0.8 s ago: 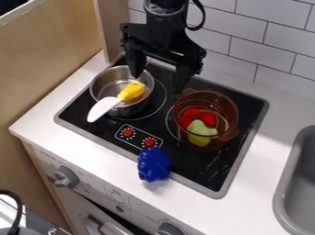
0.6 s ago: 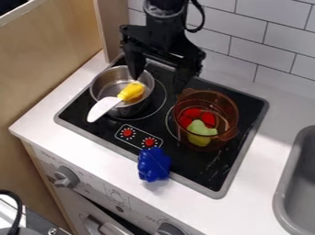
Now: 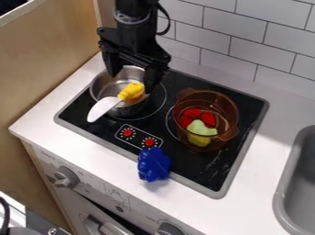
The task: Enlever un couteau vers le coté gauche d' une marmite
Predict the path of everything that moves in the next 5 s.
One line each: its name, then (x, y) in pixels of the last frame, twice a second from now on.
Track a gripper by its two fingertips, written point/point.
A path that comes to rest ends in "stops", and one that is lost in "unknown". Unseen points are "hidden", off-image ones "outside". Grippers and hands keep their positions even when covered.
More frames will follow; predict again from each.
yellow-handled toy knife: (116, 101) (115, 102) (117, 104) (121, 102) (113, 93) (91, 98) (69, 104) (58, 114) (56, 130) (56, 143) (57, 146)
black robot gripper: (114, 76)/(149, 92) (108, 84)/(140, 99) (106, 91)/(134, 104) (114, 93)/(133, 101) (113, 88)/(127, 96) (93, 93)/(108, 103) (73, 98)/(89, 110) (63, 107)/(77, 118) (59, 122)/(71, 133) (57, 134)/(69, 145) (52, 131)/(74, 147)

